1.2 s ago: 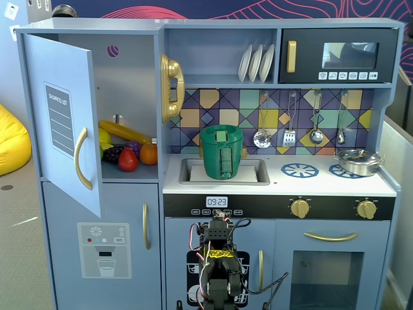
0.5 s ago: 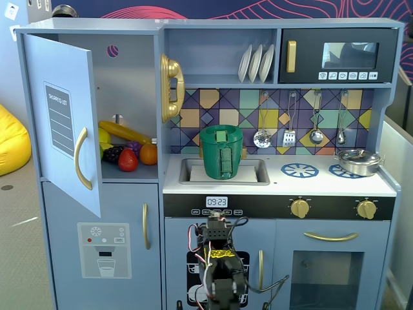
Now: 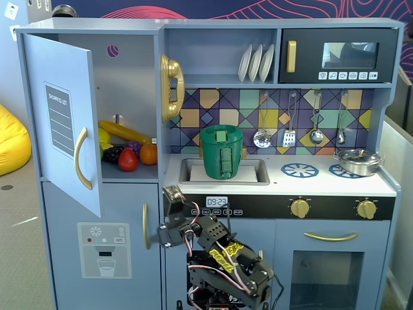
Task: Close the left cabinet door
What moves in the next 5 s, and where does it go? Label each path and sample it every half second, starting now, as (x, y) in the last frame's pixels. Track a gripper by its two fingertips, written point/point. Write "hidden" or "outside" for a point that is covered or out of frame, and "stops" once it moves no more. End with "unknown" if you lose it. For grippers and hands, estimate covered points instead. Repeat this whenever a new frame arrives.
blue cabinet door with shopping list: (63, 118) (64, 118) (64, 118) (65, 118) (85, 113) (94, 107) stops
gripper: (162, 246)/(162, 246) (114, 212)/(114, 212) (82, 188)/(82, 188) (69, 180)/(69, 180) (98, 163)/(98, 163) (141, 155)/(141, 155) (143, 180)/(143, 180) (208, 240)/(208, 240) (229, 288)/(229, 288) (229, 289)/(227, 289) unknown

